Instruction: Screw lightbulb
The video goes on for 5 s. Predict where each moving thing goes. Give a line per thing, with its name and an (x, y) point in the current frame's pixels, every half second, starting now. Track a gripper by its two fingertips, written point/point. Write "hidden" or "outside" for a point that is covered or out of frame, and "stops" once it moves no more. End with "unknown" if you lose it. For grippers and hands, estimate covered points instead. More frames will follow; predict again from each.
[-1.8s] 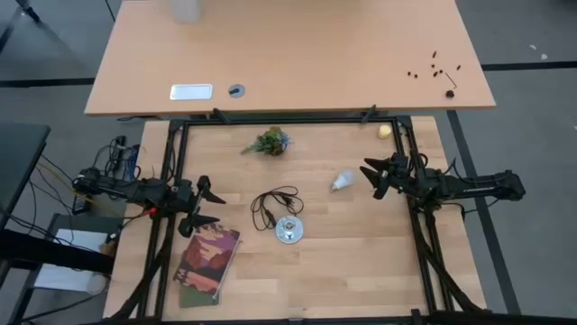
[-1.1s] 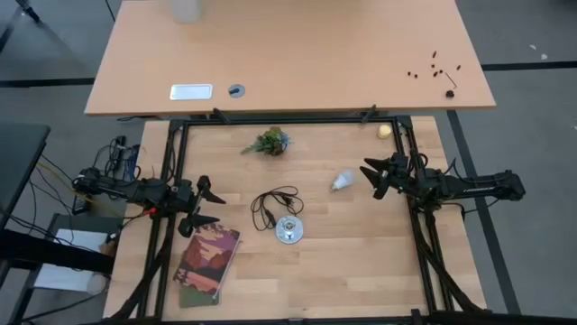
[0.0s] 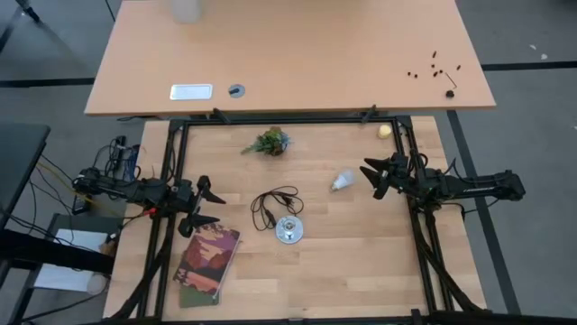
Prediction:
robot's left gripper: (226, 204)/(220, 220) (226, 204)/(220, 220) (226, 204)/(220, 220) (225, 195)/(220, 211) (223, 190)/(217, 205) (223, 184)/(219, 198) (222, 179)/(220, 190) (226, 187)/(224, 201) (234, 177)/(238, 191) (248, 184)/(251, 198) (256, 183)/(260, 198)
robot's right gripper: (360, 167)/(364, 159) (360, 167)/(364, 159) (360, 167)/(364, 159) (360, 167)/(364, 159) (362, 162)/(367, 155) (364, 159)/(368, 152) (365, 159)/(368, 152) (360, 172)/(361, 163) (349, 176)/(351, 164) (337, 184)/(338, 171) (334, 185)/(335, 170)

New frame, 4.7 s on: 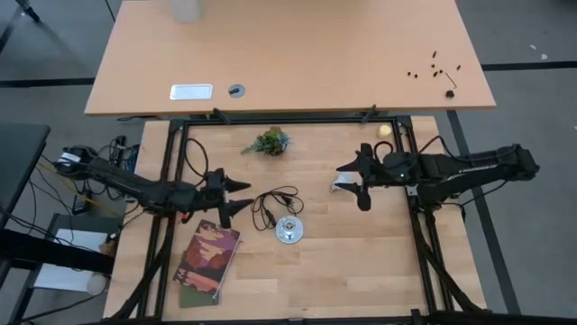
robot's left gripper: (251, 186)/(254, 200) (260, 182)/(264, 199) (261, 181)/(266, 198) (261, 181)/(266, 199) (265, 198)/(266, 206) (264, 216)/(265, 226) (269, 220)/(271, 232) (273, 218)/(276, 230) (285, 217)/(289, 235) (289, 213)/(293, 228) (290, 213)/(294, 226)
robot's right gripper: (335, 184)/(336, 170) (336, 186)/(337, 172) (335, 183)/(336, 170) (332, 181)/(333, 168) (336, 187)/(335, 173) (340, 193)/(339, 177) (342, 191)/(341, 174) (342, 191)/(341, 173) (344, 189)/(341, 170) (347, 184)/(344, 166) (349, 183)/(343, 165)

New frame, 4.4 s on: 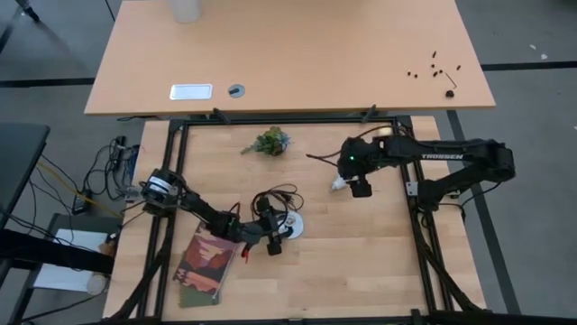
white lightbulb: (343, 181) (343, 181) (343, 181) (342, 181) (342, 183) (343, 185) (340, 188) (331, 197) (323, 210) (316, 214) (310, 213)
robot's left gripper: (289, 213)/(293, 229) (290, 213)/(294, 226) (290, 213)/(294, 227) (290, 213)/(294, 227) (289, 213)/(293, 227) (289, 215)/(293, 228) (291, 214)/(294, 228) (291, 214)/(294, 229) (303, 214)/(305, 231) stops
robot's right gripper: (346, 183)/(344, 165) (348, 183)/(343, 165) (354, 181)/(347, 162) (349, 185)/(343, 166) (343, 195)/(337, 176) (345, 194)/(341, 180) (343, 194)/(340, 179) (329, 205)/(328, 189) (321, 218)/(321, 202) (314, 227)/(313, 211) (307, 220)/(305, 203)

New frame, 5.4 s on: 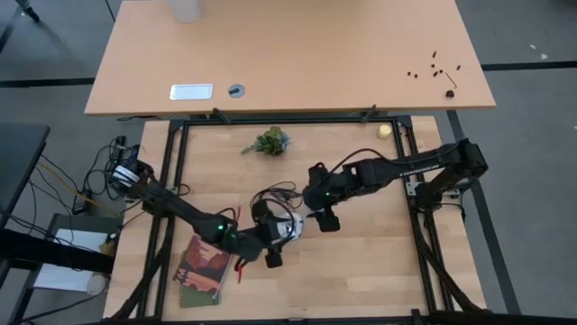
white lightbulb: (305, 212) (298, 216) (291, 218) (290, 218) (290, 216) (290, 215) (290, 215) (290, 215) (292, 215) hidden hidden
round silver lamp socket with cord: (289, 226) (289, 226) (289, 226) (290, 224) (290, 218) (290, 215) (291, 214) (292, 214) (295, 215) (296, 215) (300, 215)
robot's left gripper: (289, 220)/(293, 235) (278, 223)/(283, 237) (284, 222)/(289, 236) (288, 212)/(294, 226) (291, 205)/(296, 219) (292, 201)/(297, 214) (293, 203)/(297, 213) (293, 204)/(297, 214) (297, 208)/(299, 219) (298, 207)/(300, 219) (305, 207)/(306, 218)
robot's right gripper: (308, 218)/(304, 200) (301, 219)/(296, 202) (293, 223)/(287, 206) (293, 221)/(288, 204) (293, 217)/(288, 201) (291, 215)/(285, 198) (292, 212)/(286, 196) (294, 215)/(289, 199) (298, 217)/(292, 202) (298, 216)/(292, 202) (303, 217)/(297, 202)

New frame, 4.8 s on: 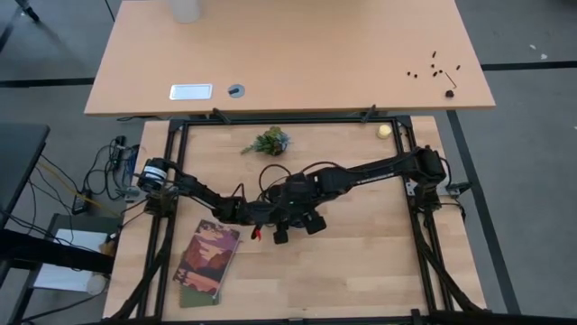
robot's right gripper: (300, 217)/(294, 202) (308, 216)/(301, 201) (303, 217)/(298, 202) (299, 212)/(304, 197) (298, 213)/(303, 197) (303, 220)/(298, 199) (308, 222)/(294, 206) (307, 224)/(294, 208) (318, 215)/(304, 198) (316, 215)/(303, 199) (312, 217)/(302, 204)

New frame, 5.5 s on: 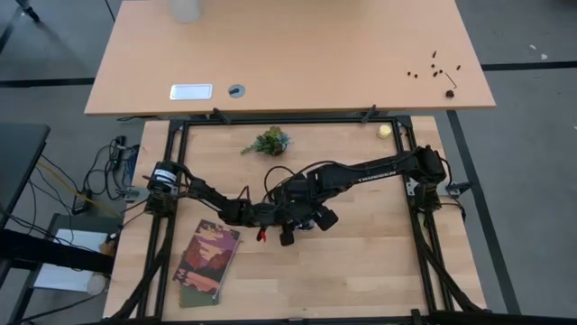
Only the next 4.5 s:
robot's right gripper: (310, 215)/(300, 203) (313, 214)/(302, 201) (311, 218)/(301, 204) (308, 220)/(299, 206) (308, 222)/(299, 208) (305, 221)/(297, 207) (305, 221)/(299, 206) (300, 219)/(299, 203) (297, 217)/(300, 201) (294, 218)/(298, 202)

